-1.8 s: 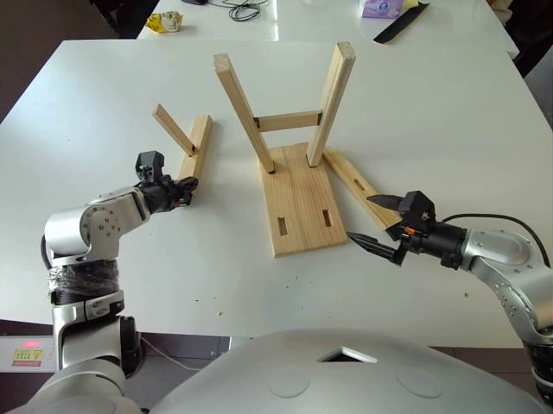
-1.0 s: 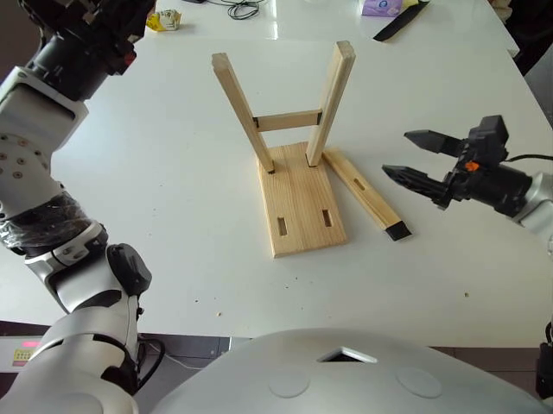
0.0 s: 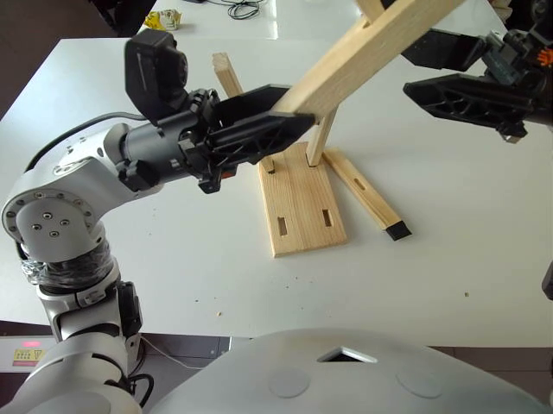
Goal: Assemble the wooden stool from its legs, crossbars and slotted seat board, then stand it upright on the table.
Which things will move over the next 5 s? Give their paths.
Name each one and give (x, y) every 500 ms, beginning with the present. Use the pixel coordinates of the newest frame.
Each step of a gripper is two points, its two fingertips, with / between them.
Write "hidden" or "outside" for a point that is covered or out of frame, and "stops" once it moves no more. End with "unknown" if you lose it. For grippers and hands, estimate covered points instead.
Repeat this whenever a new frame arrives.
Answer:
wooden leg with attached crossbar: (370, 41) (383, 53) (383, 59) (383, 66) (383, 69) (393, 92) (363, 167) (361, 184) (365, 190) (370, 197) (367, 201)
left gripper: (291, 86)/(315, 119) (300, 103)/(321, 135) (302, 120)/(322, 150) (304, 126)/(321, 158) (305, 130)/(315, 169) (296, 186)/(303, 234) (293, 235)/(296, 279) (289, 233)/(291, 276) (288, 231)/(289, 274) (286, 229)/(287, 273) (283, 229)/(285, 273)
right gripper: (397, 50)/(404, 88) (396, 63)/(398, 100) (399, 57)/(390, 84) (394, 69)/(385, 94) (385, 75)/(374, 96) (393, 107)/(384, 127) (363, 173)/(357, 191) (361, 190)/(356, 207) (365, 195)/(360, 212) (368, 200)/(365, 217) (366, 205)/(362, 223)

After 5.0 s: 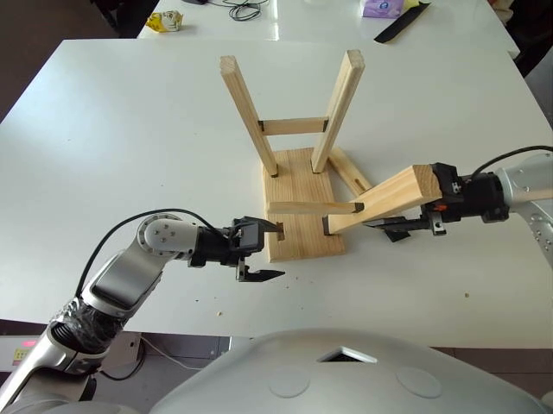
wooden leg with attached crossbar: (367, 201) (350, 206) (347, 208) (345, 211) stops
slotted wooden leg with black tip: (365, 191) (364, 192) (364, 192) (364, 192) (364, 192) (366, 191) (367, 190) (370, 186) (418, 128) (439, 3) (399, 22)
left gripper: (283, 229)/(285, 273) (283, 233)/(284, 275) (256, 199)/(265, 239) (229, 166)/(246, 202) (202, 132)/(227, 166) (197, 114)/(226, 144) (192, 97)/(226, 122) (162, 61)/(201, 82) (125, 0)/(164, 0) (272, 0)/(311, 0) (315, 0)/(341, 0)
right gripper: (366, 205)/(362, 223) (353, 210)/(348, 227) (366, 203)/(358, 223) (380, 196)/(367, 220) (394, 189)/(377, 216) (391, 198)/(375, 219) (387, 207)/(373, 221) (391, 203)/(379, 217) (435, 147)/(419, 157) (458, 17)/(431, 34) (423, 47)/(404, 77)

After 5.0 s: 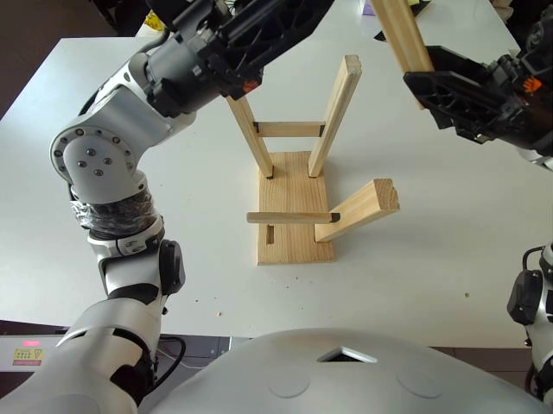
slotted wooden leg with black tip: (399, 22) (372, 38) (345, 55) (327, 68) (324, 41) (248, 11) (150, 75) (148, 147) (183, 201) (196, 215) (204, 220)
left gripper: (315, 0)/(341, 0) (328, 5)/(346, 12) (340, 9)/(350, 24) (347, 17)/(351, 37) (320, 4)/(331, 8) (213, 0)/(224, 0) (168, 52)/(172, 79) (184, 128)/(189, 161) (213, 184)/(218, 216) (225, 198)/(228, 230) (232, 203)/(234, 235)
right gripper: (423, 47)/(404, 77) (411, 69)/(396, 102) (399, 91)/(388, 127) (392, 107)/(382, 146) (376, 107)/(382, 148) (406, 106)/(407, 143) (431, 154)/(425, 187) (433, 173)/(424, 207) (425, 186)/(418, 222) (421, 190)/(414, 227) (418, 192)/(411, 229)

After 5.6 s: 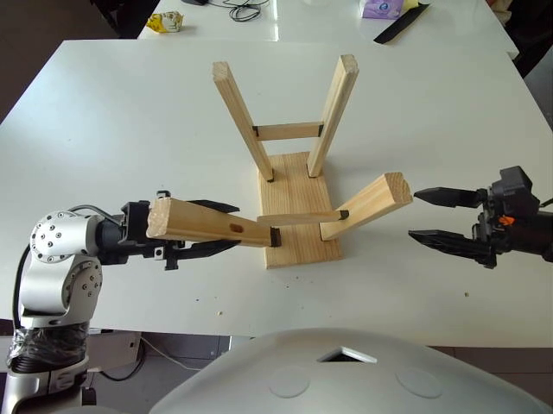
wooden seat board with two legs and crossbar: (295, 175) (294, 176) (291, 179) (290, 181) (291, 181) (296, 179) (301, 176) (299, 160) (293, 144) (291, 137) (293, 135)
wooden leg with attached crossbar: (352, 210) (351, 212) (345, 217) (345, 219) (347, 219) (349, 217) (350, 215) (352, 190) (350, 163) (350, 150) (353, 147)
slotted wooden leg with black tip: (213, 226) (216, 231) (210, 234) (213, 230) (221, 226) (230, 219) (240, 213) (251, 194) (258, 176) (263, 167) (267, 164)
left gripper: (240, 209)/(241, 241) (242, 212)/(243, 244) (238, 216)/(239, 248) (241, 214)/(241, 246) (248, 212)/(248, 243) (257, 207)/(256, 237) (266, 203)/(264, 231) (273, 184)/(274, 210) (276, 165)/(281, 189) (279, 156)/(285, 179) (282, 153)/(289, 176)
right gripper: (414, 194)/(408, 232) (411, 195)/(406, 233) (410, 195)/(405, 234) (405, 197)/(400, 237) (399, 199)/(393, 240) (397, 195)/(390, 239) (394, 191)/(386, 237) (391, 172)/(383, 213) (407, 113)/(395, 154) (378, 77)/(361, 110) (308, 99)/(287, 114)

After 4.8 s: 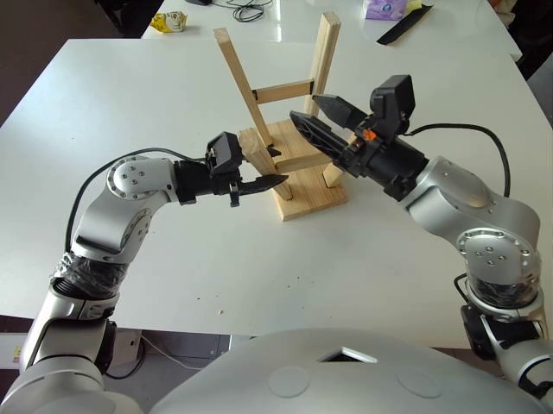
wooden seat board with two legs and crossbar: (293, 135) (293, 135) (295, 133) (296, 132) (296, 131) (294, 131) (288, 132) (283, 132) (289, 134) (283, 131) (261, 159)
wooden leg with attached crossbar: (353, 148) (353, 147) (356, 144) (357, 142) (358, 141) (354, 143) (345, 145) (335, 148) (348, 145) (349, 127) (354, 128)
slotted wooden leg with black tip: (266, 165) (268, 163) (271, 160) (272, 158) (273, 158) (269, 158) (260, 158) (251, 159) (268, 162) (283, 155) (333, 191)
left gripper: (282, 154)/(289, 177) (283, 152)/(290, 175) (286, 148)/(293, 172) (288, 147)/(295, 170) (289, 147)/(296, 169) (285, 147)/(292, 170) (277, 148)/(282, 172) (268, 149)/(273, 173) (283, 152)/(290, 175) (294, 148)/(304, 166) (312, 177)/(323, 212)
right gripper: (312, 97)/(290, 112) (302, 103)/(283, 117) (316, 131)/(298, 145) (309, 133)/(292, 148) (318, 100)/(300, 114) (344, 55)/(323, 67) (361, 72)/(338, 84) (377, 89)/(354, 101) (385, 88)/(362, 100) (384, 65)/(362, 76) (374, 116)/(356, 128)

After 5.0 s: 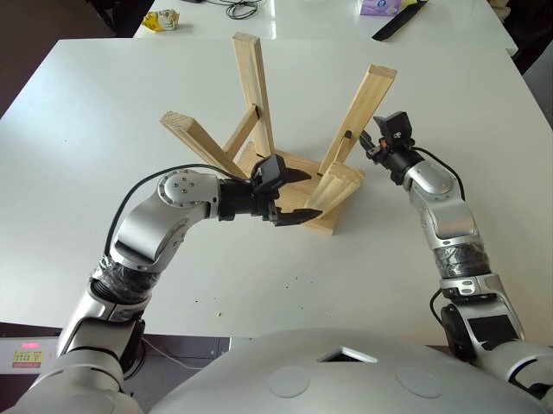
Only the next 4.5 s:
wooden seat board with two legs and crossbar: (261, 159) (261, 159) (261, 159) (262, 162) (268, 176) (266, 185) (266, 189) (265, 191) (268, 187) (270, 187)
wooden leg with attached crossbar: (354, 128) (354, 128) (354, 128) (355, 128) (357, 132) (356, 138) (355, 142) (355, 144) (357, 141) (358, 139)
slotted wooden leg with black tip: (333, 191) (333, 191) (333, 191) (339, 192) (365, 199) (371, 208) (369, 213) (368, 216) (369, 210) (373, 208)
left gripper: (312, 177)/(323, 212) (276, 206)/(278, 260) (175, 139)/(200, 162) (198, 158)/(221, 180) (210, 182)/(231, 211) (210, 195)/(228, 223) (208, 206)/(221, 223) (216, 220)/(222, 231) (228, 227)/(230, 235) (231, 233)/(232, 237)
right gripper: (374, 116)/(356, 128) (400, 134)/(383, 142) (404, 185)/(388, 199) (372, 195)/(361, 212) (367, 199)/(355, 212) (368, 210)/(357, 221) (371, 223)/(364, 228) (366, 238)/(362, 240) stops

